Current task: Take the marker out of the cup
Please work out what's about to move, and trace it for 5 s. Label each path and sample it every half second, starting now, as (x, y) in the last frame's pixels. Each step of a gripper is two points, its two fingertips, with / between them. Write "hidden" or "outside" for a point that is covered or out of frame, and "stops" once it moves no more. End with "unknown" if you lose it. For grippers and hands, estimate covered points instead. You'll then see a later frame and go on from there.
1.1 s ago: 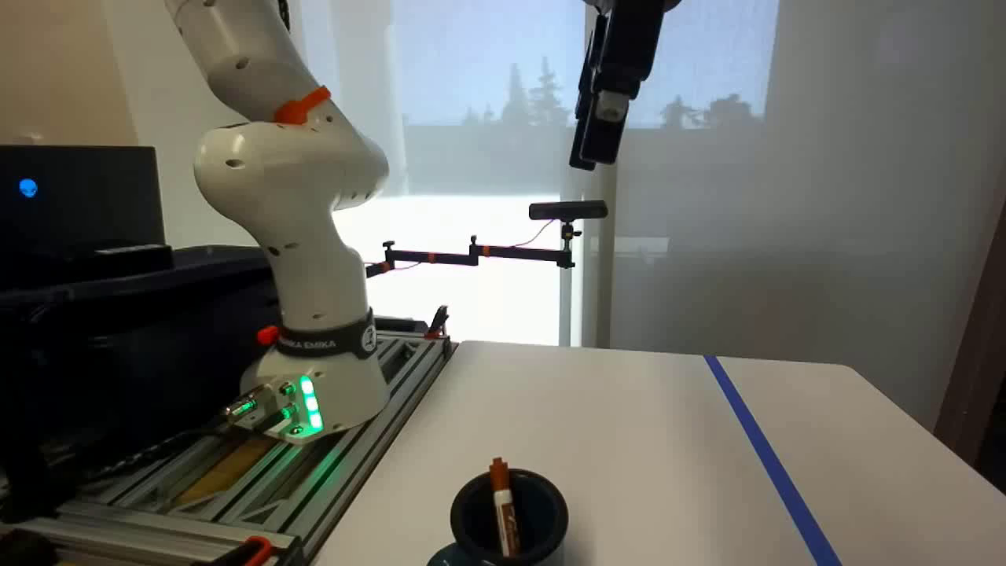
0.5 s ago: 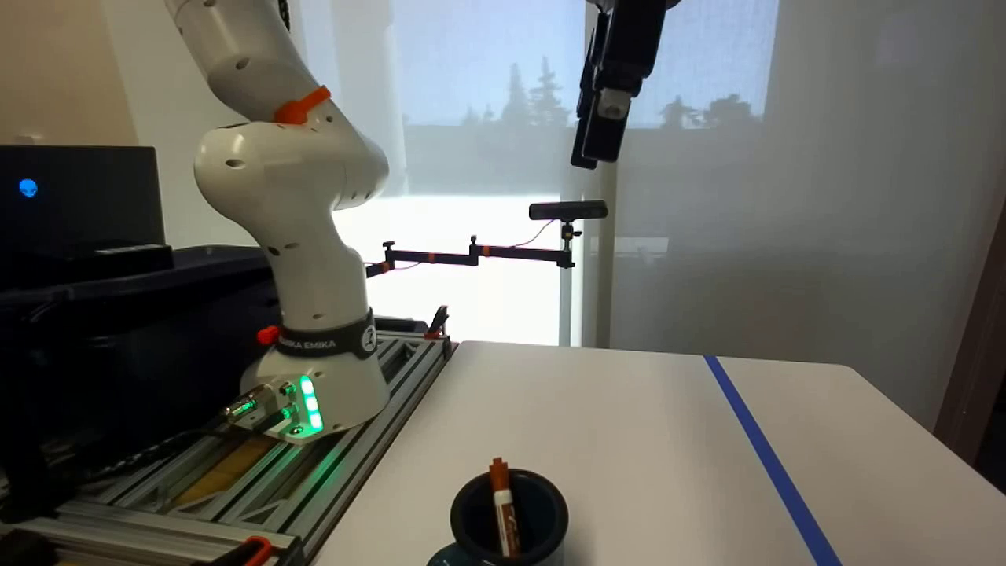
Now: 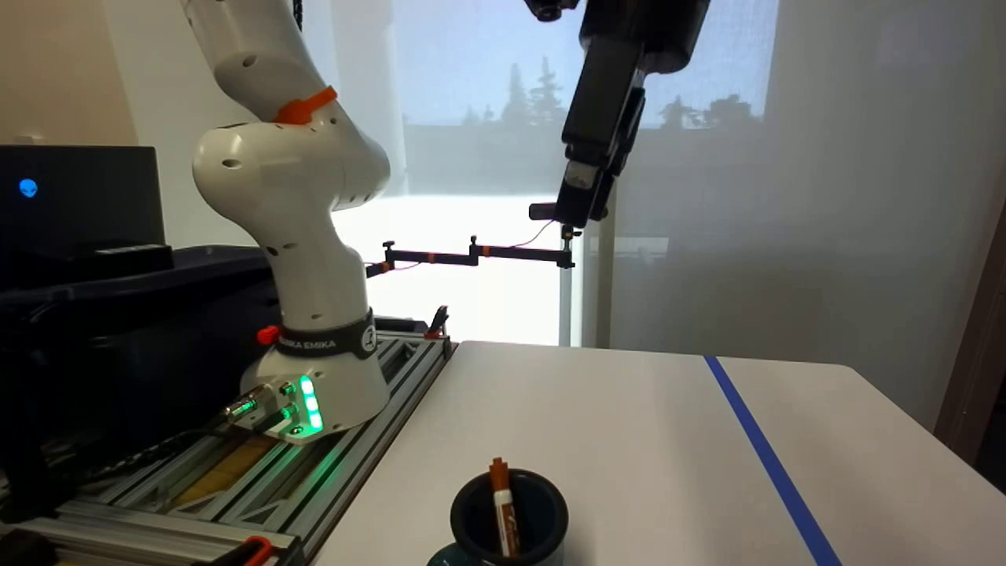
brown Expo marker: (506, 516) (506, 516) (506, 516) (506, 516) (506, 516) (506, 516) (506, 516) (506, 516) (506, 516) (509, 510) (516, 498)
gripper: (567, 225)/(585, 220) (515, 307)/(581, 282) (509, 381)/(603, 348) (511, 454)/(616, 426) (489, 470)/(591, 450) (499, 473)/(550, 466) (500, 489)/(537, 485) (488, 501)/(520, 499) (472, 504)/(514, 501) (471, 504)/(512, 502) (483, 504)/(502, 503)

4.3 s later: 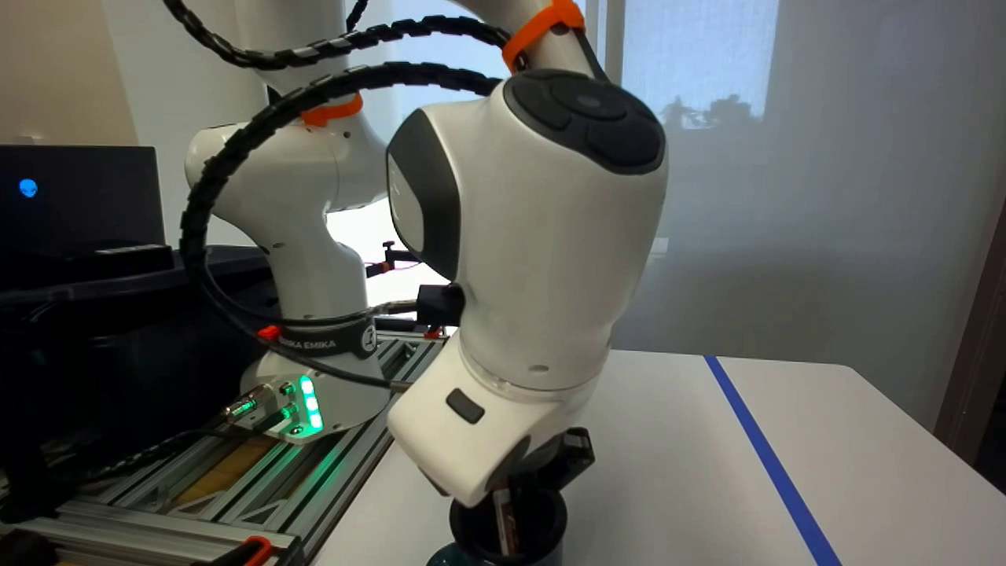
brown Expo marker: (506, 516) (513, 503) (519, 491) (528, 474) (578, 394) (607, 437) (618, 494) (612, 528) stops
dark blue cup: (508, 533) (506, 533) (505, 533) (503, 533) (503, 533) (503, 533) (503, 533) (503, 533) (501, 534) (486, 544) (486, 544)
gripper: (470, 504)/(513, 502) (483, 504)/(502, 503) (488, 499)/(507, 497) (508, 436)/(527, 434) (549, 355)/(567, 352) (594, 397)/(610, 390) (587, 464)/(600, 455) (576, 502)/(588, 490) (584, 498)/(593, 487) (572, 513)/(602, 471) (590, 506)/(621, 447)

